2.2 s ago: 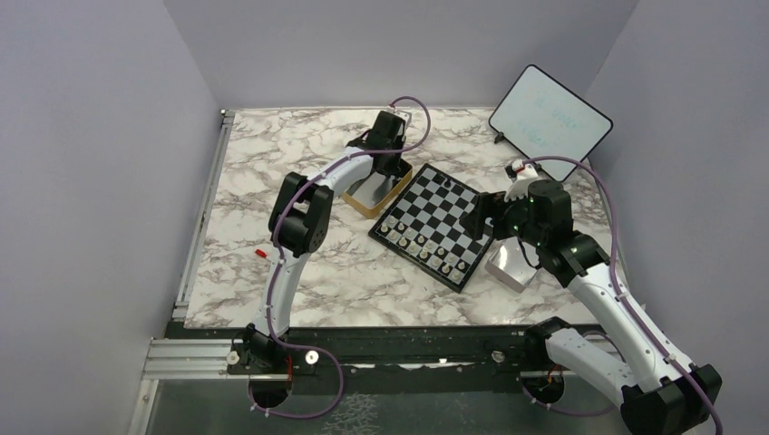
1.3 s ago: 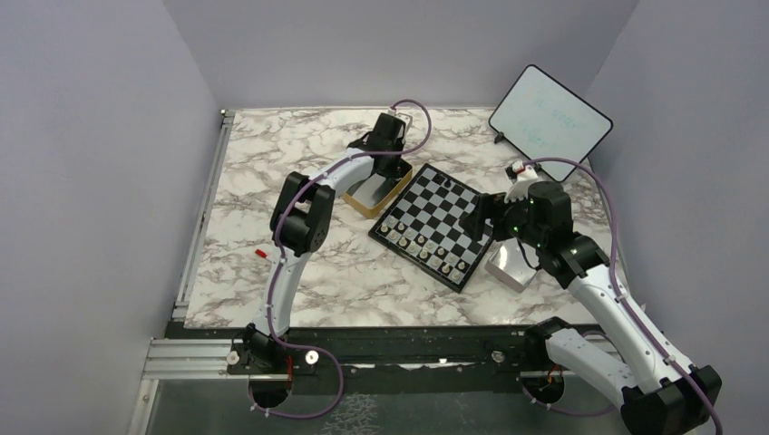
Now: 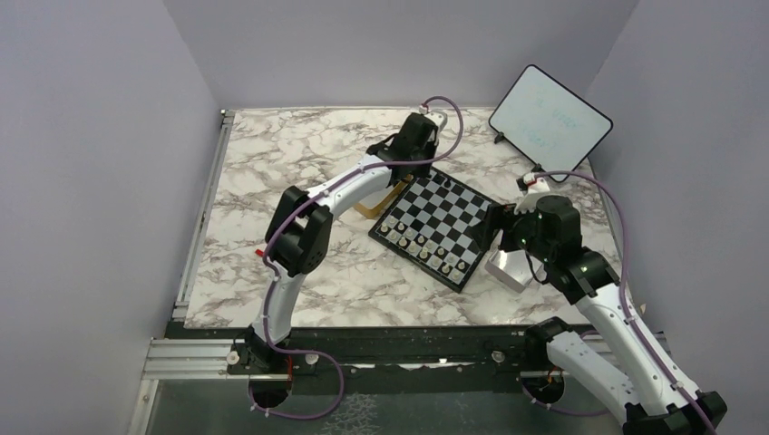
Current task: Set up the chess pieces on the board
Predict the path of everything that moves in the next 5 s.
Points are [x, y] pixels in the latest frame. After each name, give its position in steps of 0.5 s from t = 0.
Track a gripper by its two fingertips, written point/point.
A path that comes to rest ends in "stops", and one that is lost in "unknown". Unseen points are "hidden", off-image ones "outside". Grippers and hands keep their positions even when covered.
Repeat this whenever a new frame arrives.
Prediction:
robot's left gripper: [426, 167]/[426, 167] [425, 179]/[426, 179] [423, 180]/[424, 180] [422, 178]/[424, 178] [420, 177]/[426, 180] [423, 165]/[430, 168] [401, 153]/[409, 155] [373, 158]/[380, 160] [376, 154]/[381, 156] [375, 159]/[381, 160] [376, 162]/[380, 163]

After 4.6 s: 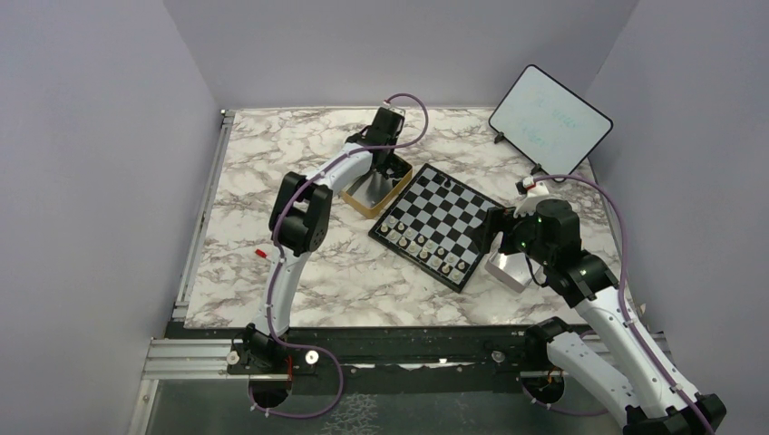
black chess pawn: [389, 173] [389, 173] [389, 173] [388, 169] [389, 167] hidden hidden hidden [433, 186] stops
robot's left gripper: [376, 158]/[381, 160] [376, 163]/[380, 164] [377, 164]/[380, 164] [379, 157]/[380, 158] [389, 158]/[390, 158] [418, 168]/[420, 169] [434, 182]/[436, 182] stops

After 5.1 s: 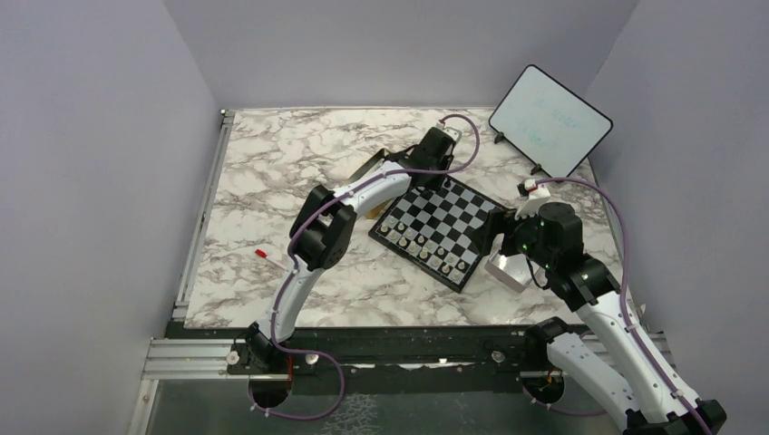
black chess piece: hidden [384, 173] [384, 173] [384, 173] [384, 173] hidden hidden hidden hidden hidden [392, 193]
robot's left gripper: [430, 179]/[438, 183] [418, 159]/[430, 163] [366, 157]/[376, 158] [371, 159]/[377, 159] [376, 163]/[382, 162] [381, 164]/[387, 163] [378, 171]/[384, 170] [377, 173]/[383, 172] [380, 173]/[382, 173] [380, 165]/[382, 165] [389, 183]/[391, 184]
robot's right gripper: [470, 233]/[499, 227] [470, 233]/[498, 228] [462, 232]/[483, 231] [462, 229]/[483, 228] [463, 229]/[485, 227] [465, 229]/[487, 225] [466, 231]/[489, 226] [466, 231]/[489, 226] [466, 232]/[489, 226] [466, 230]/[489, 226] [453, 211]/[474, 200]

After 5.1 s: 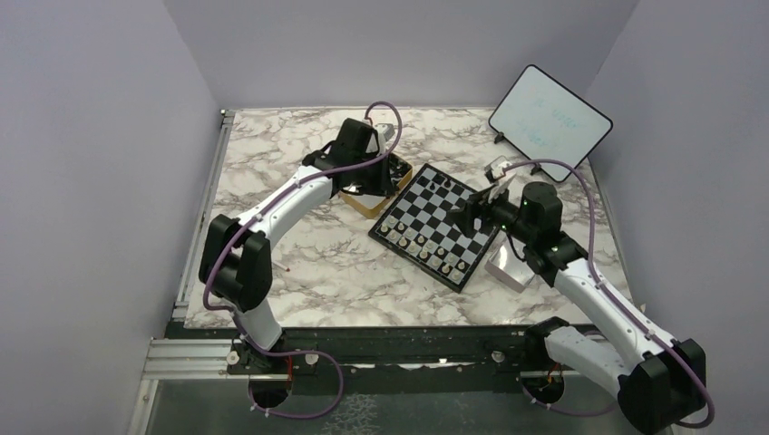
black chess piece: [392, 193] [408, 219] [421, 229] [422, 230] [421, 232] [423, 227] [423, 218] [419, 210] [421, 213] [429, 195] hidden
robot's left gripper: [392, 192]/[394, 193] [409, 218]/[410, 219] [418, 229]/[419, 230] [419, 231]/[420, 231] [418, 231]/[420, 232] [412, 224]/[419, 225] [405, 201]/[418, 204] [413, 203]/[420, 203] [418, 202]/[419, 202] [421, 192]/[423, 192] [432, 202]/[434, 203]
robot's right gripper: [448, 212]/[468, 197] [431, 228]/[441, 202] [422, 239]/[425, 214] [419, 239]/[420, 224] [417, 239]/[417, 225] [414, 232]/[415, 226] [416, 217]/[419, 211] [417, 210]/[421, 205] [414, 216]/[428, 200] [435, 223]/[462, 205] [461, 221]/[493, 218]

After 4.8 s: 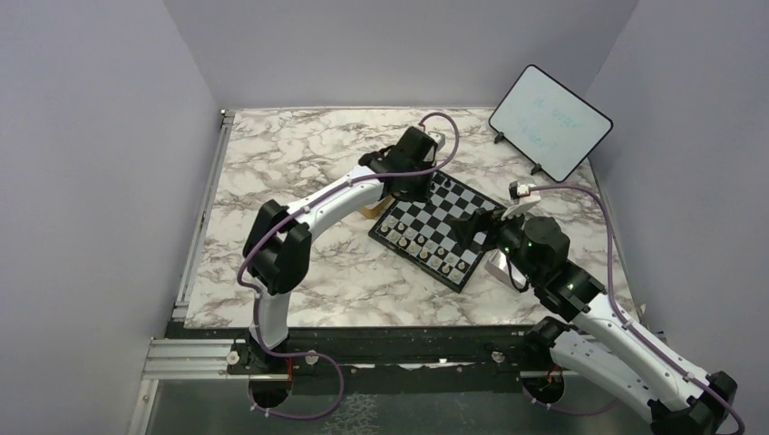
robot's left gripper: [425, 197]/[427, 198] [431, 211]/[432, 212] [427, 210]/[434, 214] [411, 182]/[426, 186] [360, 166]/[386, 172] [331, 203]/[364, 214] [323, 207]/[356, 217] stops
robot's right gripper: [452, 219]/[483, 212] [468, 220]/[500, 220] [473, 222]/[507, 224] [459, 230]/[488, 230] [442, 224]/[456, 223] [426, 216]/[436, 214] [420, 212]/[429, 210] [423, 211]/[429, 210] [426, 210]/[430, 209] [446, 191]/[449, 191] [461, 173]/[464, 173]

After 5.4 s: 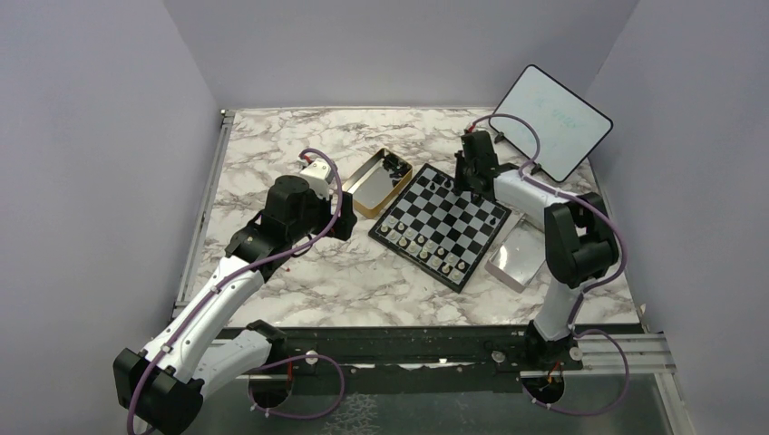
robot's left gripper: [323, 208]/[356, 218] [323, 208]/[356, 218] [323, 208]/[356, 218] [323, 208]/[356, 218] [323, 208]/[356, 218] [323, 208]/[356, 218] [323, 208]/[356, 218] [334, 196]/[366, 203] [371, 156]/[389, 158] [382, 165]/[392, 169] [386, 163]/[393, 166]
robot's right gripper: [457, 183]/[460, 183] [457, 182]/[460, 182] [457, 179]/[460, 179] [458, 180]/[461, 180] [457, 179]/[461, 180] [457, 183]/[462, 183] [453, 179]/[467, 180] [451, 170]/[482, 172] [458, 193]/[488, 194] stops

